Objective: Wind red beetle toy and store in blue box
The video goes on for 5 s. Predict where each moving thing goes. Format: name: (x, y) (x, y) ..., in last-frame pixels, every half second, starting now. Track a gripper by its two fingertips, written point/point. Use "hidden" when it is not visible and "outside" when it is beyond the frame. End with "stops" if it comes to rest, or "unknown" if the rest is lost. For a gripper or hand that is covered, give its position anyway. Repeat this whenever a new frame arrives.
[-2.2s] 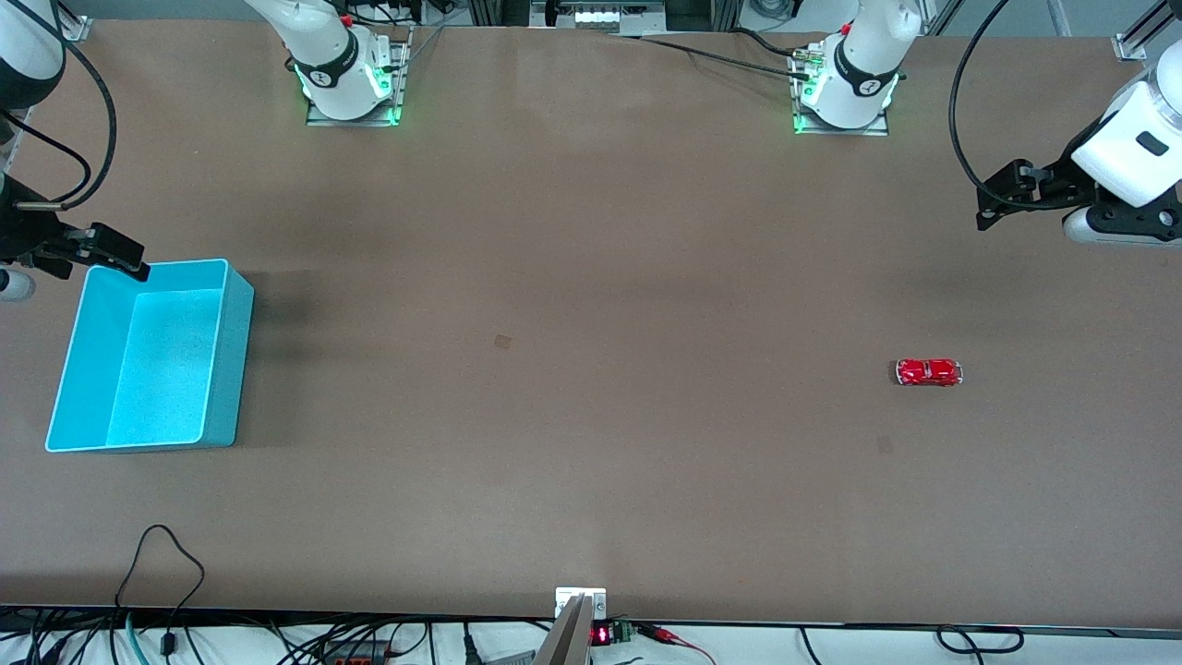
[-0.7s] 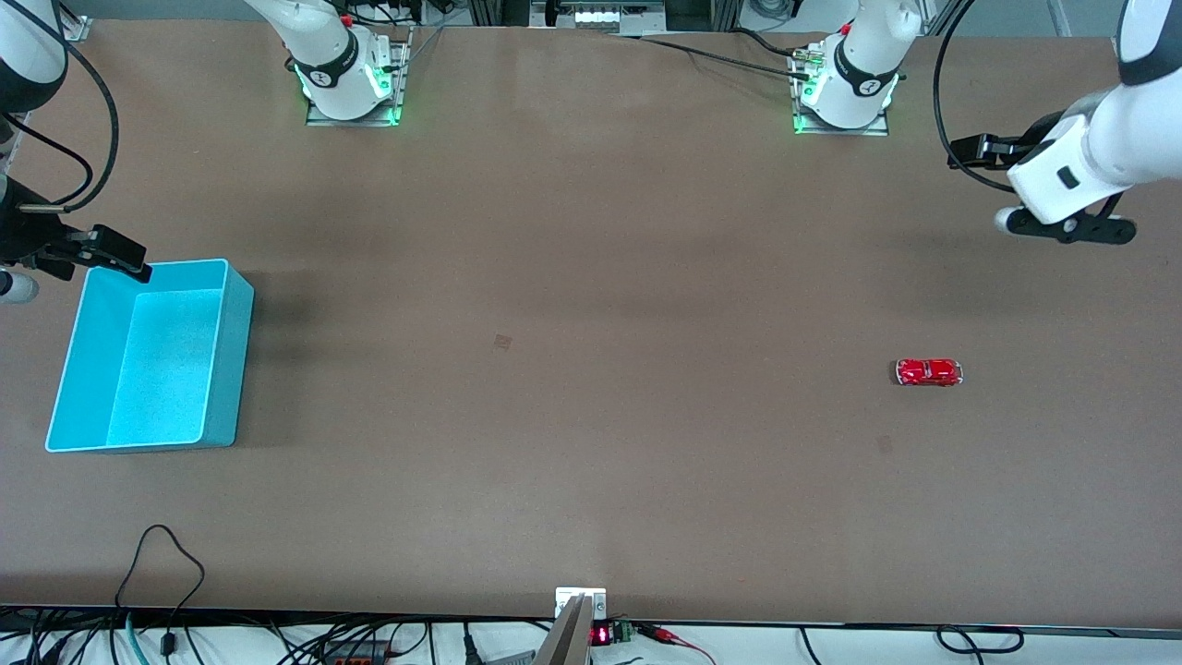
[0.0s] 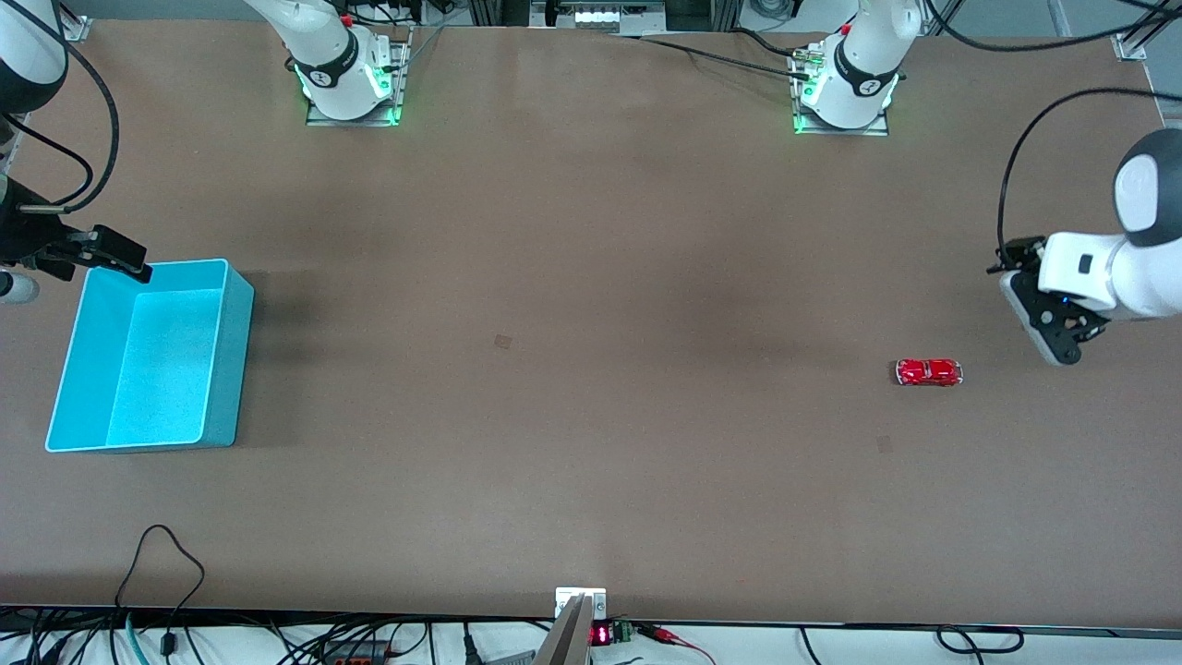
red beetle toy car: (927, 371) (927, 371) (927, 371) (927, 371) (927, 371) (955, 371) (986, 370) (986, 369) (949, 368) (805, 365) (591, 360)
robot's left gripper: (994, 272)/(1026, 323) (965, 340)/(983, 391) (944, 345)/(953, 393) (937, 351)/(944, 397) (932, 361)/(935, 382) (935, 360)/(938, 382) (986, 357)/(990, 378) (1008, 357)/(1013, 378) (999, 345)/(1007, 387) (1000, 345)/(1008, 391) (1017, 327)/(1024, 375)

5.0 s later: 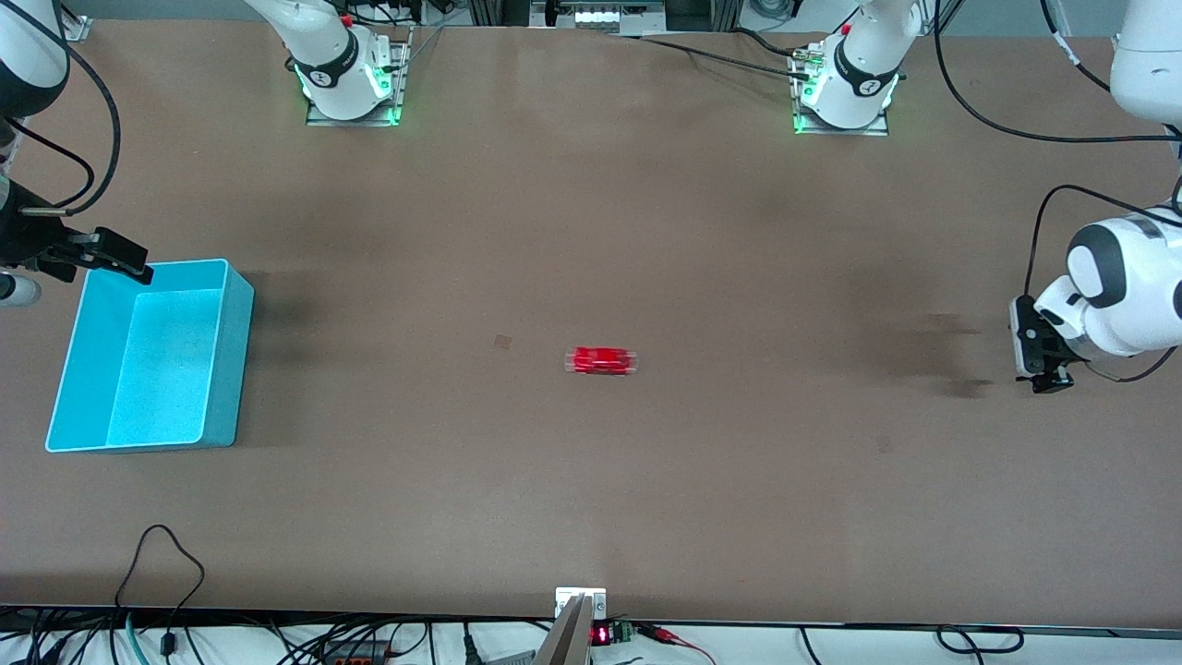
red beetle toy car: (600, 360) (402, 349) (319, 343) (283, 340) stops
robot's left gripper: (1015, 329)/(1023, 376) (1048, 296)/(1058, 345) (1075, 269)/(1088, 321) (1081, 256)/(1099, 309) (1048, 228)/(1081, 282) (991, 221)/(1048, 264) (978, 258)/(1052, 275) (977, 243)/(1049, 247) (972, 245)/(1041, 247) (975, 259)/(1045, 259) (974, 258)/(1045, 259)
robot's right gripper: (76, 275)/(146, 278) (76, 275)/(146, 278) (76, 275)/(146, 278) (83, 279)/(152, 281) (105, 285)/(171, 286) (162, 317)/(223, 310) (207, 368)/(258, 343) (239, 377)/(266, 331) (264, 370)/(276, 322) (282, 358)/(291, 313) (285, 355)/(291, 323)

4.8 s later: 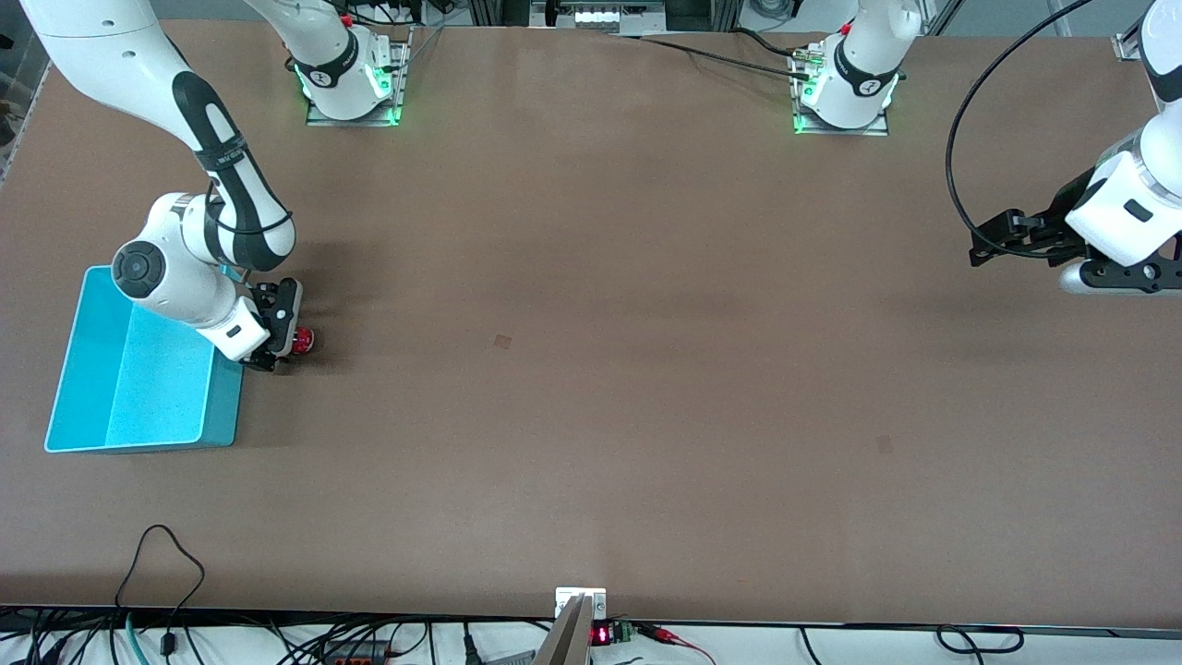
red beetle toy car: (283, 340) (283, 342) (279, 373) (239, 361) (199, 350) (167, 342) (171, 354) (176, 366) stops
robot's left gripper: (976, 259)/(1047, 259) (973, 258)/(1044, 259) (973, 254)/(1044, 255) (953, 250)/(1026, 254) stops
robot's right gripper: (282, 359)/(291, 316) (284, 355)/(289, 333) (273, 389)/(287, 366) (197, 384)/(225, 372) (149, 353)/(178, 349) (154, 354)/(180, 353) (165, 377)/(191, 376) (146, 380)/(197, 379) (96, 359)/(152, 358) (66, 321)/(126, 321) (55, 284)/(118, 291)

